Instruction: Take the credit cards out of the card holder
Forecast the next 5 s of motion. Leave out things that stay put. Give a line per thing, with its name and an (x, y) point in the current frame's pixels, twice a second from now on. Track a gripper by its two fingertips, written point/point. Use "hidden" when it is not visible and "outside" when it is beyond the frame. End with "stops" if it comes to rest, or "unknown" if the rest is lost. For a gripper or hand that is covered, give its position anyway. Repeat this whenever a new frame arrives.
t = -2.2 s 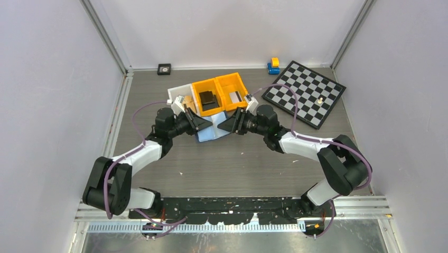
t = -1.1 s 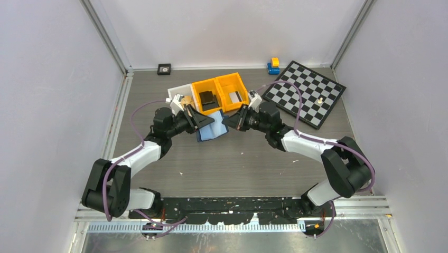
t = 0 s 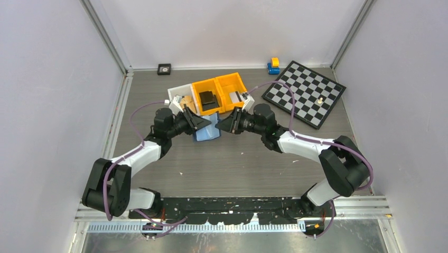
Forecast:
blue card holder: (206, 127) (210, 126) (206, 133) (204, 135) (202, 134) (203, 131) (205, 130) (207, 130) (214, 127) (220, 122) (221, 118)
robot's right gripper: (217, 125)/(218, 125) (222, 123)/(222, 123) (217, 129)/(217, 129) (215, 131)/(216, 131) (215, 129)/(215, 129) (214, 126)/(215, 126) (216, 124)/(218, 125) (219, 124)/(219, 124) (231, 120)/(231, 120) (233, 119)/(233, 119) (235, 114)/(235, 114)

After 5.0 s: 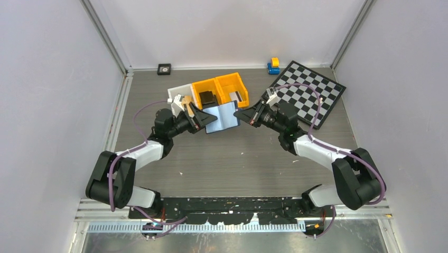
blue card holder: (221, 117) (218, 121) (214, 126) (214, 126) (213, 126) (213, 126) (214, 128) (216, 129) stops
robot's left gripper: (210, 123)/(217, 117) (215, 122)/(221, 118) (216, 123)/(219, 121) (214, 124)/(217, 123) (213, 122)/(215, 120) (213, 121)/(215, 119) (208, 127)/(219, 122) (215, 128)/(220, 126) stops
robot's right gripper: (235, 114)/(235, 114) (230, 118)/(230, 118) (227, 123)/(227, 123) (226, 121)/(230, 123) (228, 119)/(229, 120) (228, 121)/(228, 121) (227, 123)/(227, 123) (226, 123)/(227, 123) (227, 122)/(228, 123) (227, 122)/(227, 122) (231, 121)/(232, 122)

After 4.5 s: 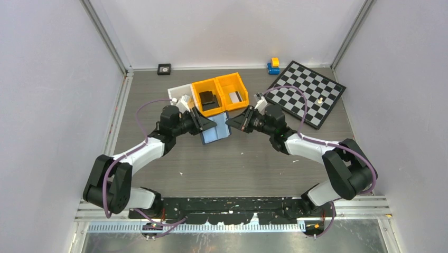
blue card holder: (215, 128) (218, 128) (218, 129) (220, 129) (221, 129) (221, 129) (221, 128) (224, 126) (227, 123) stops
tan credit card with black stripe: hidden hidden hidden (218, 129) (218, 129) (218, 129) (218, 128) (221, 126) (223, 123) (223, 121) (224, 119)
robot's right gripper: (227, 122)/(227, 123) (231, 122)/(231, 122) (227, 123)/(228, 123) (226, 124)/(231, 126) (226, 125)/(237, 127) (223, 121)/(232, 124) (221, 127)/(232, 127) (234, 125)/(235, 125) (241, 121)/(241, 121) (237, 118)/(237, 118) (238, 118)/(238, 118)

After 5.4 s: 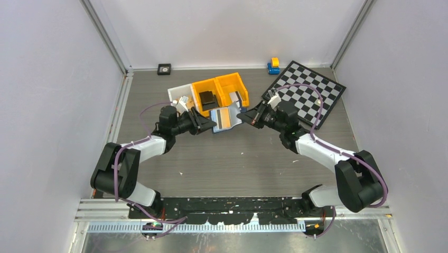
robot's right gripper: (238, 116)/(238, 116) (237, 117)/(242, 120) (242, 112)/(246, 113) (229, 121)/(233, 122) (232, 119)/(241, 123) (235, 119)/(246, 125) (236, 120)/(247, 125) (237, 120)/(237, 120) stops

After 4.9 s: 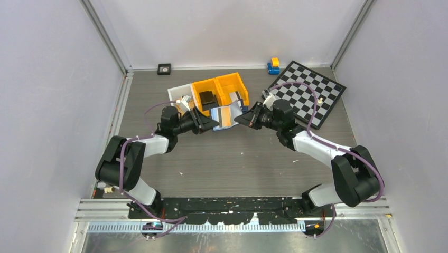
blue card holder: (227, 116) (227, 117) (227, 119) (228, 121) (230, 117) (227, 115) (223, 114) (211, 111) (189, 105) (176, 104) (174, 106)
tan credit card with black stripe: (225, 117) (225, 118) (225, 120) (226, 121) (227, 117) (230, 115) (233, 113) (237, 112) (226, 110) (203, 108) (189, 108)
robot's left gripper: (217, 125)/(219, 123) (218, 124)/(218, 123) (218, 125)/(219, 125) (220, 127)/(220, 126) (222, 121)/(222, 121) (222, 120)/(223, 120) (217, 120)/(218, 119) (206, 118)/(206, 118) (183, 118)/(183, 117) (171, 118)/(172, 118) (170, 120)/(170, 119)
robot's right gripper: (235, 120)/(236, 120) (237, 118)/(244, 121) (235, 118)/(235, 118) (232, 123)/(235, 124) (231, 118)/(236, 121) (231, 117)/(232, 118) (236, 113)/(236, 113) (244, 111)/(244, 111) (235, 113)/(235, 113) (199, 103)/(199, 103) (188, 100)/(190, 101)

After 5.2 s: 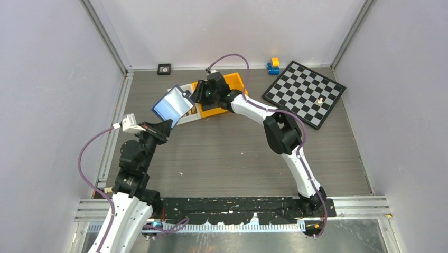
blue card holder: (174, 106) (191, 110) (210, 110) (225, 117) (233, 126) (239, 133) stops
robot's left gripper: (170, 120)/(170, 119) (184, 121)/(185, 120) (202, 119)/(203, 119) (220, 121)/(220, 121) (232, 133)/(232, 133) (226, 137)/(234, 136) (224, 138)/(229, 137) (225, 135)/(227, 135) (224, 133)/(225, 133) (222, 132)/(224, 132) (218, 129)/(220, 129)
robot's right gripper: (189, 101)/(195, 102) (219, 113)/(227, 113) (235, 124)/(241, 124) (235, 120)/(241, 120) (236, 129)/(241, 129) (238, 132)/(238, 132) (239, 131)/(239, 131) (243, 130)/(243, 130) (237, 120)/(237, 120) (245, 124)/(245, 124) (258, 120)/(259, 120)

